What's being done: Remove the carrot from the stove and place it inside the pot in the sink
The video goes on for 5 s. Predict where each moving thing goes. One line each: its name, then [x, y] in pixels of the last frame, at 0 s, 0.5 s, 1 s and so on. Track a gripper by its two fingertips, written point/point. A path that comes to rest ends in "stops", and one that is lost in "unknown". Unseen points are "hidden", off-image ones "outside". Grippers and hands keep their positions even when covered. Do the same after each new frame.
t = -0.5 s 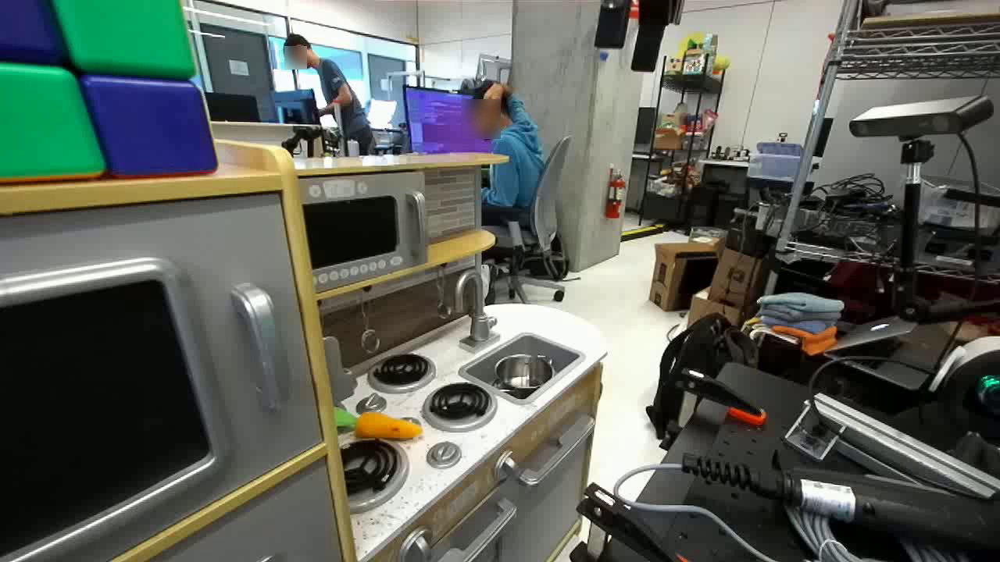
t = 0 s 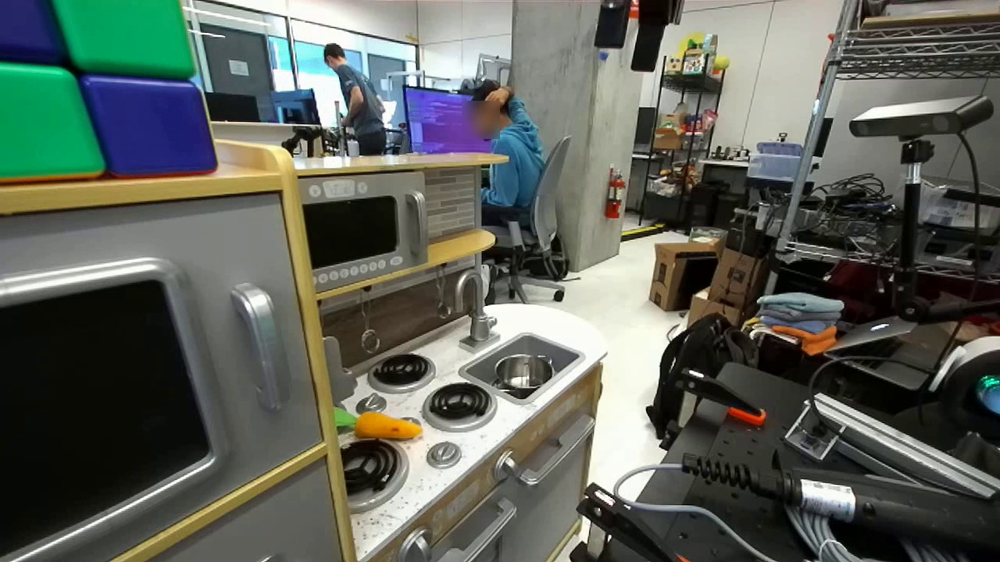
gripper: [642, 71]/[611, 51] [566, 144]/[524, 142] [521, 244]/[481, 264] [516, 262]/[478, 284] [507, 269]/[493, 299] [498, 290]/[491, 321] [468, 322]/[457, 361] [423, 361]/[399, 399] [408, 369]/[377, 401] [409, 379]/[378, 411] [408, 380]/[377, 413]

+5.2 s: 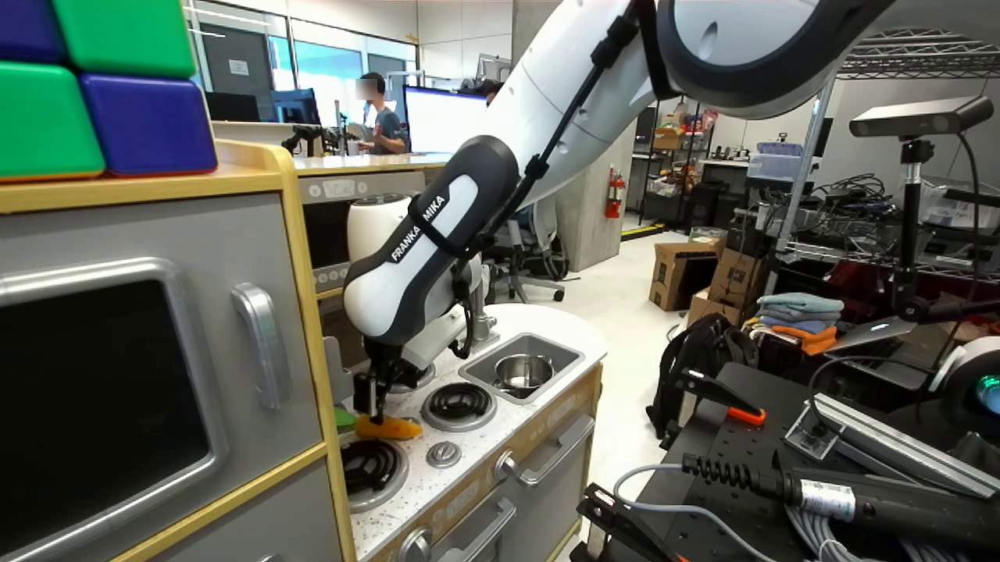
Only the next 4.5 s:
orange toy carrot with green leaves: [381, 425] [381, 425] [381, 425] [382, 422] [406, 386] [477, 356] [517, 359] [538, 334] [533, 336] [527, 342]
gripper: [411, 386]/[380, 419] [405, 385]/[373, 419] [408, 402]/[381, 434] [394, 414]/[385, 426] [399, 386]/[397, 388] [489, 355]/[487, 356] [527, 359]/[524, 360] [547, 334]/[544, 335] [540, 330]/[537, 330] [535, 345]/[523, 349]

